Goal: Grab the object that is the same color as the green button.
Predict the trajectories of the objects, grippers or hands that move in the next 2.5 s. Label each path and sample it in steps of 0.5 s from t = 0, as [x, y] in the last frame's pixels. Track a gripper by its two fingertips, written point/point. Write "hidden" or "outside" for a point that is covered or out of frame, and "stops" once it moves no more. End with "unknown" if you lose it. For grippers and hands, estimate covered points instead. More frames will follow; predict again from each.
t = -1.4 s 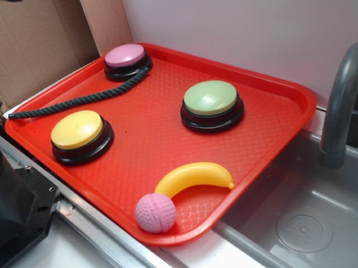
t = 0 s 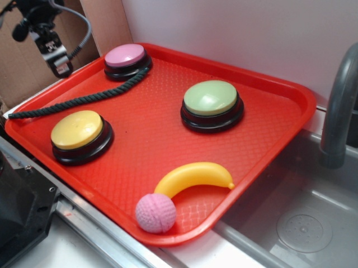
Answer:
dark green rope: [83, 100] [83, 100] [83, 100] [82, 93] [80, 80] [78, 70]
robot's right gripper: [60, 56]/[71, 72] [73, 82]/[83, 101] [82, 94]/[89, 112] [88, 96]/[91, 107] [89, 98]/[90, 104] [85, 61]/[88, 65]

